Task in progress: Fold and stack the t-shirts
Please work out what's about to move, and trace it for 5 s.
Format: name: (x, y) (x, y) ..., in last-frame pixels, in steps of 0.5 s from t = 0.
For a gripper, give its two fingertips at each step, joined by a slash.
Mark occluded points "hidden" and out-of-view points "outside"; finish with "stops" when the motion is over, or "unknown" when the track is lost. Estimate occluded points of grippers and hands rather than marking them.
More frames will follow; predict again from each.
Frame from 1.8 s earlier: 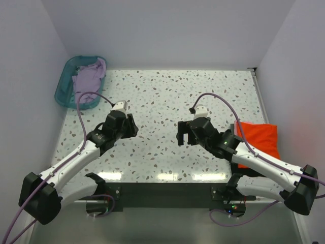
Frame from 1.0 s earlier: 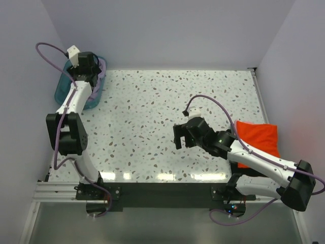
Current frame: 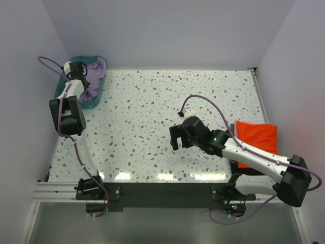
purple t-shirt: (89, 81) (81, 53) (120, 87) (153, 123) (158, 130) (159, 130) (159, 130) (159, 130) (159, 130) (159, 130) (169, 125)
robot's left gripper: (82, 88)/(82, 88) (63, 33)/(63, 33) (89, 16)/(91, 16) (122, 103)/(128, 100) (120, 128)/(124, 125) (111, 132)/(118, 127) (86, 118)/(93, 109) (88, 114)/(95, 106) (90, 114)/(97, 106) (94, 116)/(100, 109) (124, 125)/(130, 121)
robot's right gripper: (171, 143)/(187, 137) (168, 136)/(185, 130) (174, 128)/(192, 123) (177, 126)/(196, 122) (149, 140)/(162, 133) (137, 145)/(147, 138) (120, 136)/(127, 130) (122, 133)/(127, 127) (124, 130)/(126, 128) (124, 123)/(124, 123) (190, 75)/(190, 75)

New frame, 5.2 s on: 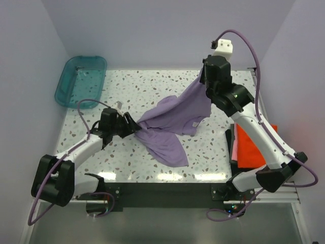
purple t-shirt: (176, 121) (180, 119) (186, 112) (186, 110) (186, 110) (176, 50) (167, 74) (159, 100) (157, 106) stops
robot's left gripper: (134, 131)/(141, 128) (139, 127)/(147, 125) (139, 121)/(147, 119) (150, 105)/(158, 106) (158, 102)/(158, 102) (137, 39)/(137, 39) (131, 109)/(137, 108) (119, 111)/(126, 106) (118, 87)/(124, 82) (119, 89)/(124, 85) (121, 88)/(122, 88)
robot's right gripper: (208, 68)/(208, 68) (214, 68)/(214, 68) (215, 52)/(215, 52) (208, 52)/(208, 52) (208, 50)/(208, 50) (233, 13)/(233, 13) (215, 96)/(215, 96) (208, 126)/(208, 126) (205, 125)/(205, 125) stops

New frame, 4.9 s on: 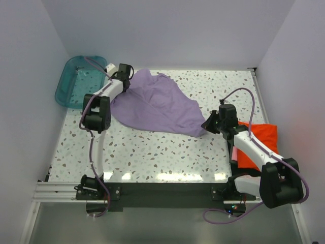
purple t-shirt: (156, 106) (155, 106) (155, 106) (155, 109) (149, 113) (149, 113) (149, 113) (149, 113) (147, 113) (163, 105) (164, 106)
robot's left gripper: (121, 89)/(122, 88) (121, 86)/(121, 86) (114, 86)/(114, 86) (107, 123)/(107, 123) (105, 144)/(110, 137) (106, 148)/(110, 143) (107, 148)/(111, 142) (109, 142)/(109, 142) (99, 118)/(99, 118) (67, 95)/(67, 95) (95, 60)/(95, 60)
robot's right gripper: (202, 126)/(202, 126) (202, 125)/(202, 125) (202, 125)/(202, 125) (206, 125)/(206, 125) (209, 128)/(209, 128) (207, 128)/(207, 128) (206, 128)/(206, 128) (204, 127)/(204, 127) (210, 112)/(210, 112) (257, 73)/(257, 73) (231, 38)/(231, 38)

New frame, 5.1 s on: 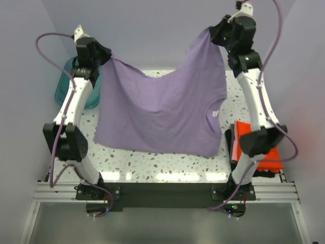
purple t-shirt: (165, 107) (168, 38) (164, 75) (164, 104) (163, 108) (163, 103) (164, 101) stops
robot's left gripper: (109, 49)/(109, 49) (78, 5)/(78, 5) (106, 84)/(106, 84) (105, 137)/(105, 137) (100, 133)/(100, 133) (102, 107)/(102, 107) (106, 104)/(106, 104) (106, 104)/(106, 104) (105, 102)/(105, 102) (104, 103)/(105, 102) (97, 109)/(102, 100)
robot's right gripper: (212, 28)/(212, 28) outside (222, 82)/(222, 82) (217, 141)/(217, 141) (221, 129)/(221, 129) (214, 106)/(214, 106) (212, 98)/(212, 98) (211, 87)/(211, 87) (212, 87)/(212, 87) (215, 85)/(215, 85) (205, 84)/(216, 90)

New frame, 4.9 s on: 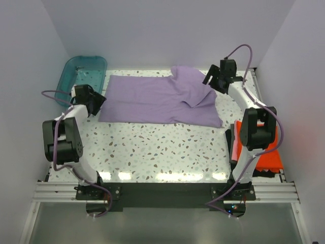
purple t-shirt: (164, 99) (164, 99) (164, 99) (164, 99) (163, 99) (159, 102) (156, 106) (155, 108) (156, 109) (158, 112) (163, 126)
robot's left gripper: (100, 108)/(105, 99) (100, 131)/(105, 123) (101, 125)/(105, 117) (100, 122)/(102, 118) (100, 120)/(100, 120) (93, 124)/(93, 124) (92, 139)/(92, 139) (92, 139)/(92, 139) (92, 139)/(92, 139) (91, 140)/(91, 140) (88, 153)/(93, 143)
robot's right gripper: (204, 82)/(216, 88) (209, 114)/(219, 120) (211, 121)/(220, 127) (211, 124)/(219, 130) (217, 120)/(217, 120) (230, 118)/(230, 118) (217, 135)/(222, 139) (211, 126)/(216, 130) (214, 125)/(214, 125) (228, 124)/(228, 124) (227, 137)/(236, 144)

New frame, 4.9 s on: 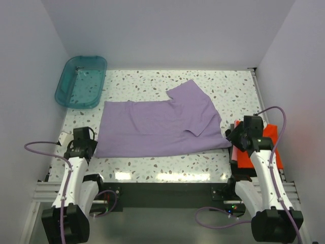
robot's left gripper: (89, 152)/(92, 145) (92, 134)/(97, 127) (107, 130)/(113, 125) (109, 130)/(115, 125) (109, 131)/(115, 126) (110, 131)/(116, 126) (107, 112)/(113, 107) (103, 101)/(109, 97) (106, 103)/(110, 101) (107, 103)/(107, 102) (107, 102)/(107, 102)
robot's right gripper: (228, 138)/(235, 143) (210, 131)/(219, 135) (194, 130)/(203, 133) (191, 130)/(199, 134) (189, 126)/(197, 130) (186, 122)/(193, 126) (177, 104)/(185, 108) (187, 90)/(195, 93) (188, 90)/(197, 91) (193, 86)/(203, 87) (196, 87)/(199, 88)

